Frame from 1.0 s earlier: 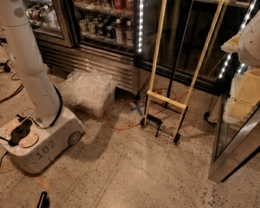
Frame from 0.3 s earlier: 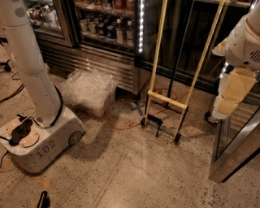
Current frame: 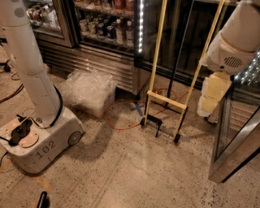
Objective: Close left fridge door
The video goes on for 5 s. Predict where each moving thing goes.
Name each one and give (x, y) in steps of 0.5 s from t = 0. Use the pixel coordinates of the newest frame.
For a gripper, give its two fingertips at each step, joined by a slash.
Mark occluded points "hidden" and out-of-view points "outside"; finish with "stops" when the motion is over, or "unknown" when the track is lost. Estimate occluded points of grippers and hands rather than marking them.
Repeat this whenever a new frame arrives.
steel-framed glass fridge door: (241, 109) (241, 109) (242, 110) (244, 111) (245, 112) (246, 118) (248, 136) (240, 104) (226, 79) (228, 87) (220, 82)
robot gripper: (200, 62)/(201, 115) (196, 68)/(196, 115) (193, 70)/(197, 114) (190, 70)/(200, 112) (191, 69)/(200, 111) (197, 69)/(198, 113) (199, 68)/(196, 114) stops

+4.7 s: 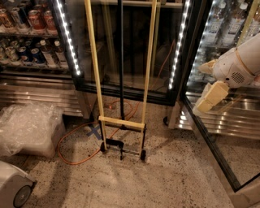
steel-framed glass fridge door: (228, 89) (216, 79) (212, 76) (211, 77) (211, 77) (212, 79) (214, 83) (210, 82) (195, 79) stops
robot gripper: (198, 69)/(195, 114) (198, 69)/(195, 113) (196, 71)/(192, 111) (193, 76)/(190, 106) (190, 87)/(189, 95) (189, 89)/(191, 93) stops

